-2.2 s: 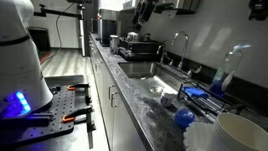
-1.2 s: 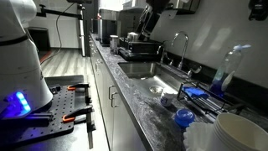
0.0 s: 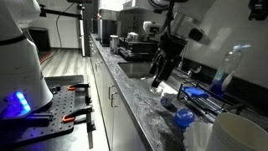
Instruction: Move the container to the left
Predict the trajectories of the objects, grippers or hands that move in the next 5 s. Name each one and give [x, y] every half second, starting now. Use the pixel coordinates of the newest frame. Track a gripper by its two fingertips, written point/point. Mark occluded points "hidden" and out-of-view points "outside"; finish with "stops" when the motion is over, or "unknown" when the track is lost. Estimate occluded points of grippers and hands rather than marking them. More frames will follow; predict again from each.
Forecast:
round blue plastic container: [185, 118] [185, 118] [185, 118] [185, 118] [185, 118] [185, 118] [185, 118] [185, 118] [185, 118] [188, 115] [194, 108]
gripper: [155, 87]/[151, 74] [157, 88]/[153, 76] [174, 99]/[163, 85] [182, 110]/[162, 95] [180, 112]/[161, 96] [185, 112]/[165, 97] [188, 117]/[168, 102] [192, 122]/[171, 107] [191, 123]/[176, 112] [195, 121]/[181, 112] [204, 115]/[188, 106]

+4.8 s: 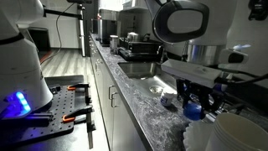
round blue plastic container: [193, 111] [196, 102] [203, 96] [209, 98] [212, 101] [213, 104] [215, 105] stops
gripper: [201, 117]/[186, 108] [205, 109]/[190, 100] [211, 101]/[196, 93] [217, 103]/[203, 95] [221, 107]/[207, 99] [221, 110]/[207, 101] [227, 109]/[206, 96] [230, 100]/[209, 89] [206, 95]/[199, 91] [190, 98]/[190, 98] [183, 97]/[183, 97]

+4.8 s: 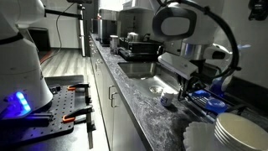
round blue plastic container: [216, 106] [216, 106] [219, 107] [226, 108] [230, 109] [232, 110] [234, 110] stops
black wire rack: [209, 103] [209, 103] [212, 104] [219, 105] [222, 106] [224, 106] [226, 107] [227, 107] stops
blue sponge: [196, 92] [197, 92] [199, 93] [205, 94] [209, 94] [210, 94] [212, 94] [213, 94] [213, 94] [213, 94] hidden
gripper: [185, 96]/[185, 96] [184, 100]/[184, 100] [189, 103]/[189, 103] [196, 104]/[196, 104] [210, 105]/[210, 104] [217, 105]/[217, 105] [213, 100]/[213, 100] [200, 102]/[200, 102] [200, 106]/[199, 106] [208, 108]/[208, 108] [210, 110]/[210, 110]

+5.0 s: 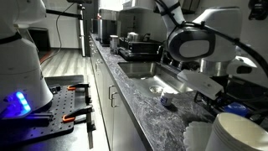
round blue plastic container: [236, 111] [237, 112] [243, 112] [249, 113] [254, 113] [257, 114] hidden hidden hidden hidden hidden
black wire rack: [228, 107] [229, 108] [234, 108] [239, 109] [244, 109] [247, 109] [249, 109] [252, 109] [253, 108] [254, 108] [255, 107]
gripper: [210, 110]/[210, 110] [210, 110]/[210, 110] [217, 116]/[217, 115] [225, 117]/[225, 117] [230, 116]/[230, 116] [232, 113]/[232, 113] [238, 116]/[238, 116] [243, 116]/[243, 116] [245, 113]/[245, 113] [242, 112]/[242, 112] [246, 114]/[246, 114]

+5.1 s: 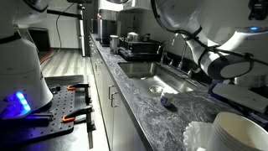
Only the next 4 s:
gripper: [247, 114]/[246, 114] [251, 116]/[251, 116] [256, 118]/[255, 118] [257, 118]/[256, 118] [252, 121]/[252, 120] [242, 117]/[242, 117] [225, 100]/[225, 100] [207, 87]/[204, 86] [204, 80]/[188, 77]

